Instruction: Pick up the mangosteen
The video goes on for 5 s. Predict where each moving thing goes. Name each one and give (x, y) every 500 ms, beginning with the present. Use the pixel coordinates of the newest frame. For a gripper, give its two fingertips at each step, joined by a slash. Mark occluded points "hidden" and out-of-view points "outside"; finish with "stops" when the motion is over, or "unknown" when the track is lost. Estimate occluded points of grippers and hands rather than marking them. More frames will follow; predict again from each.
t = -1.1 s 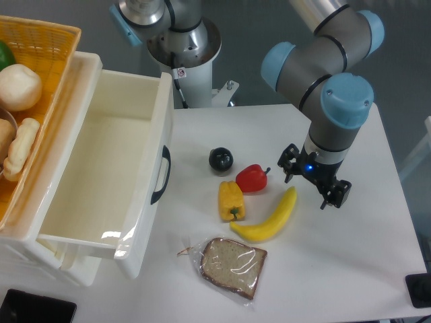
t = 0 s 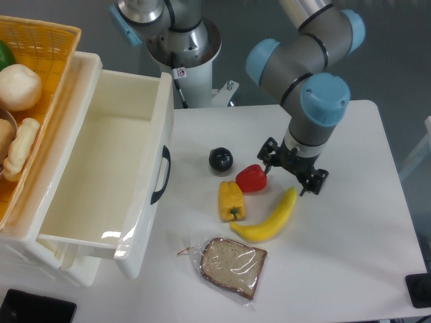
dark round mangosteen: (221, 159) (221, 159) (221, 159) (221, 159) (221, 159) (221, 159) (221, 159) (221, 159) (221, 159) (236, 168) (263, 182)
gripper: (302, 191)/(269, 171) (283, 188)/(253, 167) (275, 189)/(245, 169) (249, 181)/(224, 156) (239, 172)/(227, 141) (231, 172)/(224, 142) (228, 173)/(222, 142) (226, 173)/(220, 143) (223, 171)/(220, 151) (229, 169)/(227, 162) (255, 181)/(253, 177)

